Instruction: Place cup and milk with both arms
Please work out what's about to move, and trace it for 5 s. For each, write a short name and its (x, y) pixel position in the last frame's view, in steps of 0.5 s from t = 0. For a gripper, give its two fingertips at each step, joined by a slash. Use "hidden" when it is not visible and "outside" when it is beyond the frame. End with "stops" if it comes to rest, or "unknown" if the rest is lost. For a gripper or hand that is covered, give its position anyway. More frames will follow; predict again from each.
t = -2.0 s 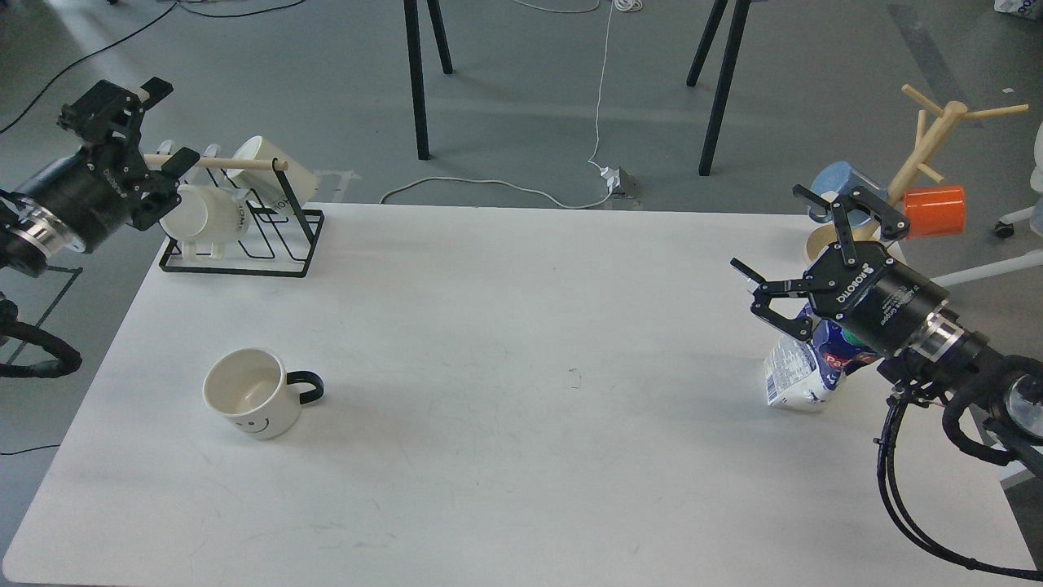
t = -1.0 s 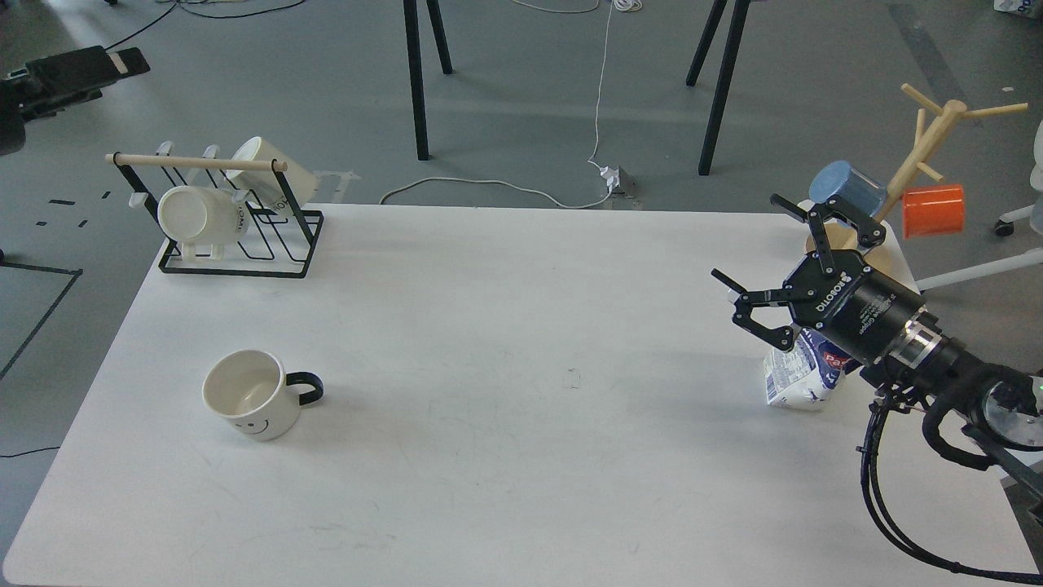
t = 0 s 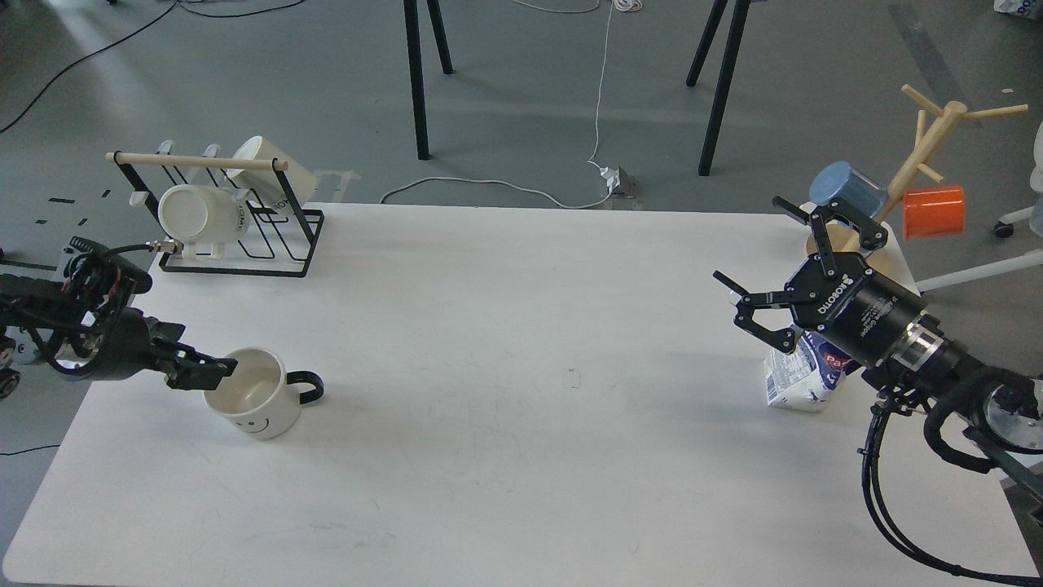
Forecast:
white mug with black handle: (258, 393) (258, 393) (253, 388) (285, 312) (484, 362) (534, 404) (545, 426) (549, 435) stops
robot's left gripper: (220, 372)/(170, 340) (225, 388)/(210, 380) (223, 371)/(223, 370) (262, 281)/(260, 281) (480, 318)/(480, 316) (522, 394)/(519, 388) (530, 411)/(516, 384) (539, 310)/(504, 287) (348, 110)/(353, 161) (300, 127)/(319, 181) (320, 153)/(335, 205)
robot's right gripper: (771, 209)/(717, 274) (773, 212)/(720, 278) (775, 215)/(721, 280) (780, 212)/(726, 276) (791, 204)/(735, 268) (793, 204)/(737, 268) (793, 207)/(737, 271) (831, 164)/(767, 229) outside/(996, 92) outside outside/(984, 437)

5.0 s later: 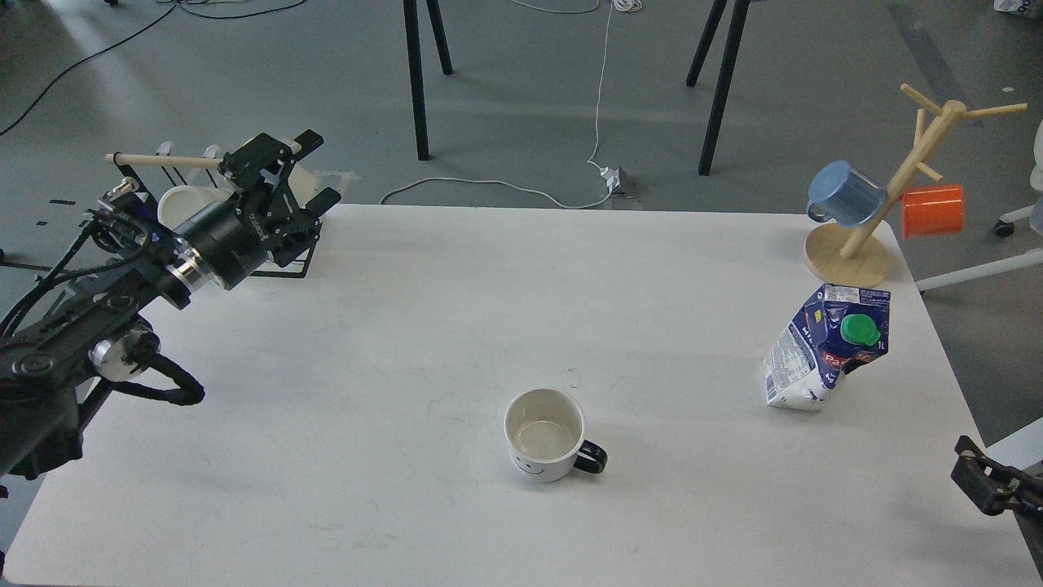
blue and white milk carton with green cap: (823, 349) (823, 349) (823, 349) (823, 349) (823, 347) (820, 335) (785, 315) (682, 350) (645, 374) (633, 379) (629, 380)
robot's left gripper: (321, 154)/(336, 206) (324, 178)/(336, 228) (326, 189)/(337, 240) (322, 200)/(332, 250) (319, 205)/(329, 255) (311, 220)/(319, 269) (311, 223)/(319, 272) (313, 231)/(319, 280) (310, 233)/(316, 281) (302, 239)/(308, 288) (304, 240)/(309, 288)
robot's right gripper: outside/(980, 439) (936, 461)/(865, 459) (880, 431)/(814, 440) (863, 397)/(797, 409) (849, 363)/(785, 373) (834, 346)/(809, 348) (805, 326)/(782, 330) (695, 363)/(675, 371) (658, 384)/(639, 394) (648, 389)/(622, 403) (671, 388)/(614, 419)

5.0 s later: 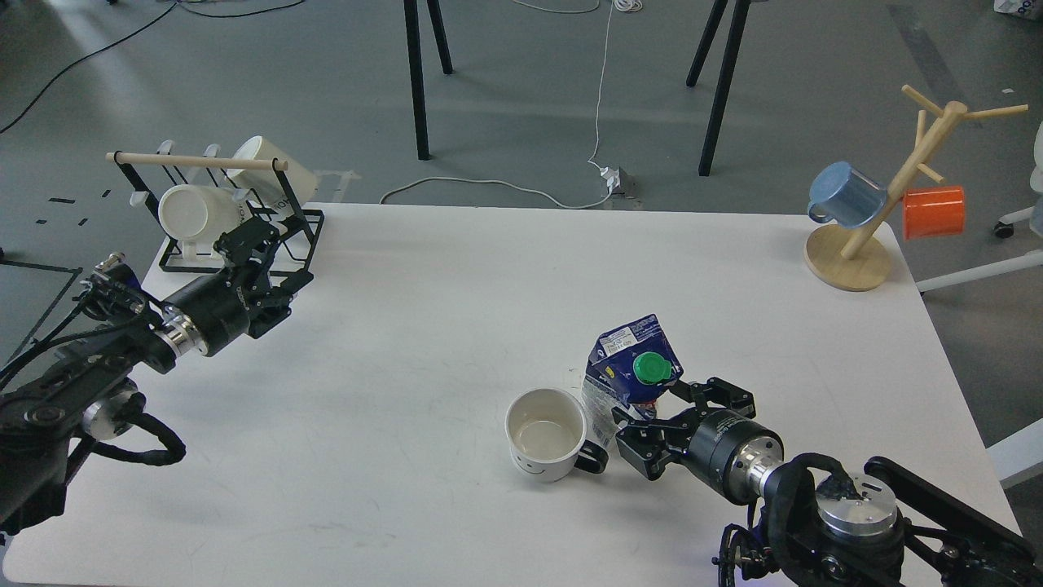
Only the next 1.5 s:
robot's right gripper: (671, 388)/(614, 420) (676, 406)/(619, 436) (709, 435)/(651, 465) (803, 408)/(743, 442)

